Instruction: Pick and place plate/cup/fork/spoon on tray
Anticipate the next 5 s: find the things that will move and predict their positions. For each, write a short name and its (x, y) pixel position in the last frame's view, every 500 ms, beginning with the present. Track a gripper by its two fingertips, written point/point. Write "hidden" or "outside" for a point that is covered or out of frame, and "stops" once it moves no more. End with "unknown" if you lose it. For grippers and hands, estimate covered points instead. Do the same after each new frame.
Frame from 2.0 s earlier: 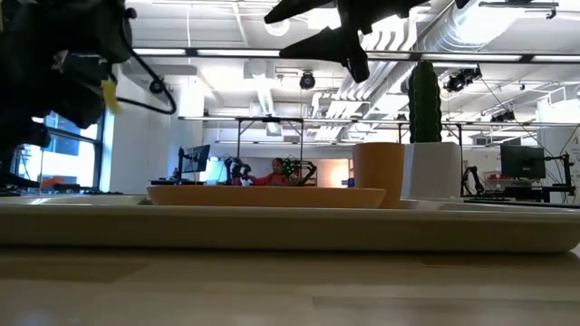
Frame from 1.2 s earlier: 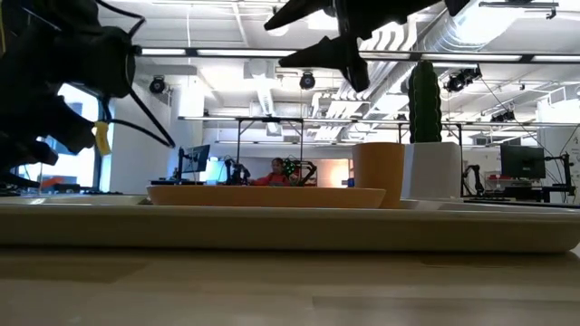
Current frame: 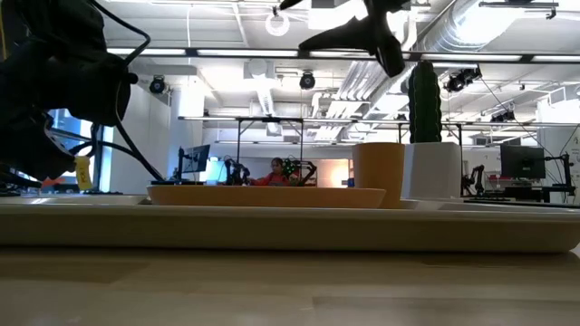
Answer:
fork with pink handle: hidden hidden hidden hidden hidden hidden hidden hidden (80, 63) (134, 23) (154, 19)
robot's left gripper: outside outside outside outside outside outside outside outside (157, 42)/(157, 42) (192, 26)/(192, 26) (183, 14)/(183, 14)
robot's right gripper: (281, 10)/(297, 46) (283, 8)/(300, 45) (283, 10)/(300, 46) (283, 10)/(299, 47) (283, 10)/(299, 47) (283, 11)/(299, 47) (283, 12)/(300, 48) (282, 13)/(299, 49) (238, 10)/(254, 54) (191, 14)/(210, 52) (176, 20)/(191, 46)

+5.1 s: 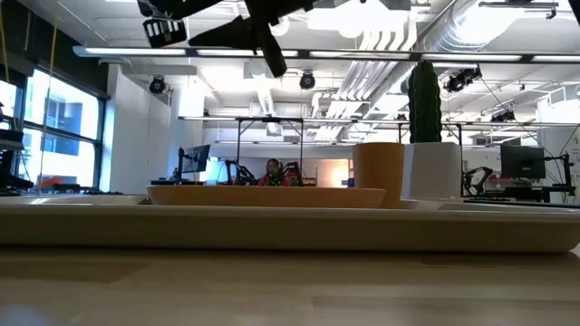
fork with pink handle: (156, 20) (159, 22) (147, 139) (132, 171) (154, 175) (169, 183) (169, 189) hidden hidden hidden hidden
robot's left gripper: (181, 11)/(181, 11) (181, 10)/(181, 10) (173, 39)/(172, 26) (167, 44)/(165, 28) (162, 77)/(163, 66) (150, 100)/(152, 91) (154, 113)/(156, 107) (158, 130)/(160, 126) (174, 132)/(178, 128) (174, 159)/(179, 156) (132, 193)/(136, 193)
robot's right gripper: (176, 20)/(189, 43) (175, 19)/(178, 26) (177, 121)/(177, 121) (187, 134)/(187, 134) (191, 137)/(191, 137) (190, 168)/(190, 168) (190, 179)/(191, 180) (186, 168)/(198, 179) (204, 112)/(215, 122) (282, 78)/(289, 91) (312, 61)/(318, 73)

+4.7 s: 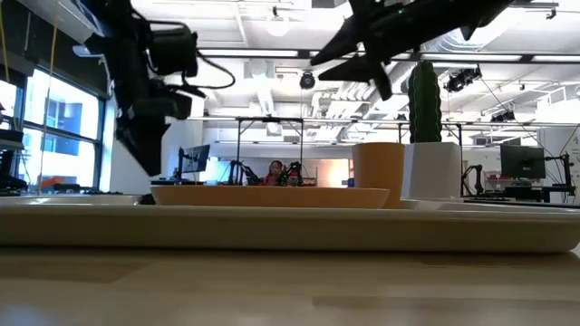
orange plate: (270, 197) (277, 198) (283, 198) (283, 198) (284, 198) (285, 198) (294, 199) stops
orange cup: (378, 177) (384, 176) (391, 176) (391, 176) (391, 176) (392, 176) (399, 176) stops
beige tray: (286, 226) (292, 227) (297, 228) (297, 228) (298, 229) (299, 229) (305, 231) stops
robot's left gripper: (154, 175)/(158, 174) (132, 196)/(135, 196) (157, 193)/(161, 192) (149, 195)/(150, 195) (166, 192)/(165, 194) (162, 192)/(162, 195) (179, 183)/(179, 184) (234, 55)/(235, 50) outside (227, 9)/(227, 9) (228, 16)/(228, 16)
robot's right gripper: (308, 65)/(314, 78) (312, 61)/(318, 74) (312, 59)/(318, 72) (312, 58)/(318, 71) (312, 59)/(319, 71) (312, 58)/(319, 71) (312, 52)/(318, 65) outside/(322, 2) outside outside outside

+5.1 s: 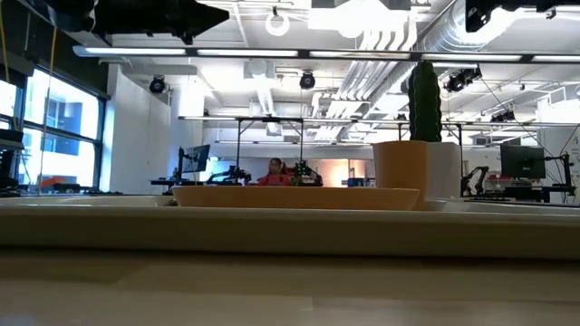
robot's left gripper: (230, 14)/(230, 14) (204, 31)/(204, 31) (180, 33)/(180, 33) (168, 34)/(168, 34) (169, 55)/(169, 55) (164, 62)/(164, 62) (162, 78)/(162, 78) (158, 102)/(158, 102) (156, 90)/(156, 90) (151, 56)/(151, 56) (155, 87)/(155, 87)
robot's right gripper: outside outside outside (456, 12)/(456, 12) (457, 28)/(457, 28) (479, 23)/(479, 23) (472, 52)/(472, 52) (467, 61)/(467, 61) (466, 70)/(466, 70) (477, 40)/(477, 41) (476, 48)/(476, 48)

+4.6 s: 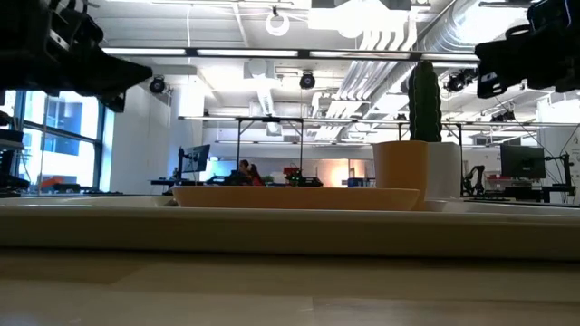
robot's left gripper: (151, 71)/(151, 71) (155, 87)/(155, 87) stops

